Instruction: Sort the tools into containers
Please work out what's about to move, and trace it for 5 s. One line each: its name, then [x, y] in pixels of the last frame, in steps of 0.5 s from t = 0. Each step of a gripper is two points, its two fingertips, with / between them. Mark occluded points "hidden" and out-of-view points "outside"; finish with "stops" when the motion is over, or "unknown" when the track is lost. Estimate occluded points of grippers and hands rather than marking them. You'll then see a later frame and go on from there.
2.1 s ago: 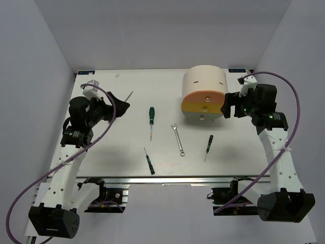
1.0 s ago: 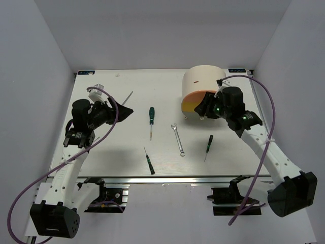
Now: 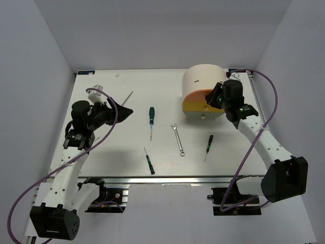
small black precision screwdriver: [149, 161] [149, 161] [149, 161] [149, 161] [149, 161] [149, 161] [151, 160] [161, 143] [185, 112] [212, 86] [213, 98]
orange drawer: [205, 96] [207, 103] [208, 108] stops
robot's left gripper: [124, 112]/[132, 110] [125, 112]/[132, 111] [135, 113]/[143, 111] [144, 121]/[153, 121] [135, 136]/[144, 133] [148, 161]/[159, 157] [146, 167]/[154, 164] [156, 156]/[156, 156] [192, 98]/[193, 98] [206, 92]/[207, 93] [206, 93]/[208, 103]
robot's right gripper: [207, 97]/[210, 98] [210, 111]/[213, 112] [199, 120]/[211, 120] [195, 135]/[202, 127] [201, 146]/[202, 139] [200, 152]/[203, 141] [201, 147]/[206, 135] [206, 142]/[210, 135] [212, 138]/[212, 138] [216, 136]/[216, 136] [217, 135]/[217, 135]

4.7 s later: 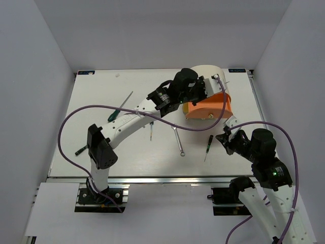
small black precision screwdriver: [215, 86] [212, 104] [211, 108] [211, 108] [211, 108] [206, 100] [207, 97] hidden hidden hidden hidden
small black precision screwdriver: [209, 148] [209, 148] [209, 148] hidden hidden hidden [192, 134] [197, 105] [203, 86] [207, 97] [207, 102]
robot's left gripper: [207, 91]/[208, 92] [205, 90]/[209, 102] [172, 74]/[183, 81] [109, 127]/[122, 124] [105, 140]/[118, 133] [108, 142]/[121, 135] [107, 146]/[121, 138] [95, 142]/[111, 134] [90, 141]/[103, 130] [87, 146]/[98, 133] [86, 152]/[89, 136]
robot's right gripper: [216, 136]/[216, 136] [216, 136]/[217, 134] [214, 153]/[212, 143] [217, 154]/[208, 142] [209, 150]/[201, 142] [207, 149]/[206, 148] [195, 145]/[194, 144] [189, 109]/[189, 108] [208, 83]/[208, 81] [210, 100]/[212, 92] [218, 80]/[223, 72]

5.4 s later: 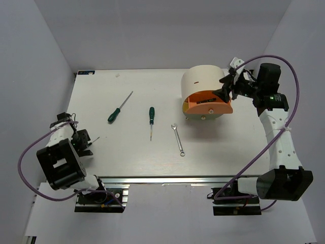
small black precision screwdriver: [87, 146] [88, 147] [104, 128] [137, 96] [200, 72] hidden [213, 102] hidden hidden hidden hidden
orange drawer: [209, 104] [209, 104] [209, 104] [209, 104] [209, 104] [209, 104] [209, 104] [208, 104] [206, 101] [206, 96] [206, 96]
robot's left gripper: [91, 155]/[89, 141] [89, 152]/[88, 144] [91, 145]/[91, 145] [142, 94]/[142, 94] [203, 79]/[203, 79] [207, 93]/[208, 94] [203, 91]/[206, 95] [148, 82]/[160, 84] [149, 105]/[161, 106] [151, 105]/[164, 105] [149, 111]/[162, 110]
robot's right gripper: [212, 91]/[219, 80] [214, 93]/[221, 82] [217, 92]/[225, 81] [227, 84]/[227, 84] [234, 80]/[234, 80] [235, 83]/[236, 82] [231, 90]/[232, 89] [216, 108]/[216, 108] [214, 102]/[214, 102] [214, 98]/[214, 98] [205, 127]/[217, 117]

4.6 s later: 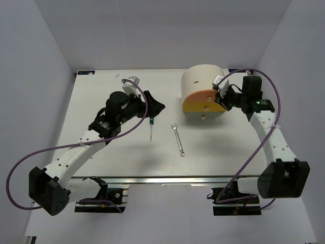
medium green screwdriver: [151, 123] [151, 123] [151, 123] [151, 123] [151, 123] [151, 123] [151, 123] [151, 123] [160, 118] [180, 109] [200, 100]
yellow drawer: [205, 107] [205, 107] [205, 107] [205, 107] [206, 108] [208, 112] stops
robot's left gripper: [151, 105]/[164, 106] [149, 110]/[162, 110] [145, 112]/[158, 111] [144, 113]/[157, 111] [145, 113]/[158, 112] [145, 115]/[158, 114] [144, 122]/[156, 120] [146, 114]/[155, 114] [148, 116]/[153, 116] [165, 86]/[170, 89] [208, 90]/[211, 96]
robot's right gripper: [214, 100]/[215, 99] [204, 129]/[216, 122] [206, 116]/[212, 118] [204, 107]/[210, 110] [206, 108]/[208, 109] [207, 120]/[210, 122] [200, 126]/[209, 127] [201, 127]/[210, 124] [202, 125]/[212, 122] [215, 113]/[215, 113] [232, 104]/[232, 104]

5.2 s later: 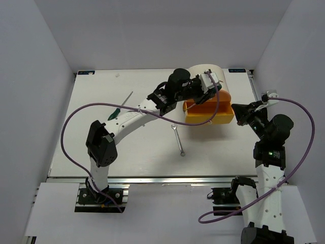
medium green screwdriver: [204, 98] [210, 102] [210, 104] [204, 106] [201, 107] stops
long green screwdriver: [120, 108] [120, 108] [120, 108] [120, 108] [120, 108] [120, 108] [120, 108] [119, 108] [120, 108] [125, 109] [150, 106]
robot's left gripper: [212, 88]/[215, 94] [222, 89]/[224, 95] [215, 98]/[219, 109] [192, 74]/[193, 74] [111, 98]/[126, 98] [109, 109]/[122, 113] [111, 109]/[123, 113] [111, 110]/[120, 112] [117, 111]/[121, 111] [123, 114]/[126, 114] [145, 111]/[149, 112]
robot's right gripper: [233, 104]/[233, 104] [236, 103]/[236, 103] [236, 103]/[236, 103] [214, 119]/[224, 107] [200, 123]/[204, 106] [200, 131]/[204, 115] [200, 131]/[204, 116] [200, 130]/[205, 116] [200, 130]/[206, 115] [201, 124]/[210, 111] [220, 102]/[220, 102]

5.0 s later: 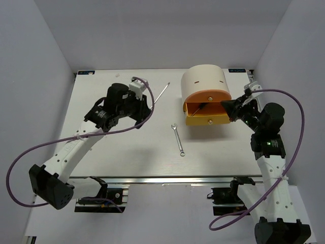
long green screwdriver: [152, 106] [192, 113] [195, 113] [198, 111] [202, 109] [202, 108] [205, 108] hidden [210, 109] stops
robot's left gripper: [148, 111]/[151, 113] [186, 116]/[189, 119] [191, 115]/[193, 118] [192, 111]/[194, 114] [196, 108]/[198, 112] [195, 108]/[196, 111] [196, 106]/[198, 109] [200, 106]/[203, 112] [203, 102]/[206, 107] [184, 99]/[186, 100] [185, 109]/[193, 117]
robot's right gripper: [222, 101]/[222, 101] [238, 90]/[238, 90] [238, 93]/[238, 93] [237, 96]/[237, 96] [236, 100]/[236, 100] [235, 102]/[235, 102] [234, 103]/[234, 103] [233, 104]/[233, 104] [233, 104]/[233, 104] stops

